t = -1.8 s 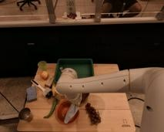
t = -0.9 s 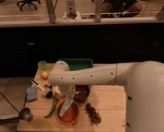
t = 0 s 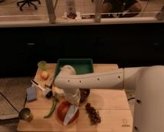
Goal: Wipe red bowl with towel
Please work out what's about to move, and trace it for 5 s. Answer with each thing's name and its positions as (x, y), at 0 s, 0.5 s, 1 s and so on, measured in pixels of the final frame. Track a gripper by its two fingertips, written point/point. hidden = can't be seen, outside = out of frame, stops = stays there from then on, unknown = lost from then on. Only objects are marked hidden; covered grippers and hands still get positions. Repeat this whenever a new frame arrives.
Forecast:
light blue-gray towel: (71, 114) (73, 110) (73, 112) (73, 114) (74, 114) (71, 110) (66, 113) (70, 114) (76, 112) (71, 111) (71, 111)
robot's right gripper: (77, 106)/(75, 106) (79, 103)/(77, 102) (71, 100)/(70, 99) (72, 107)/(70, 107) (80, 106)/(79, 106) (78, 102)/(76, 101) (70, 104)/(68, 104) (76, 108)/(74, 108) (83, 105)/(81, 104) (76, 102)/(75, 102) (76, 102)/(75, 102)

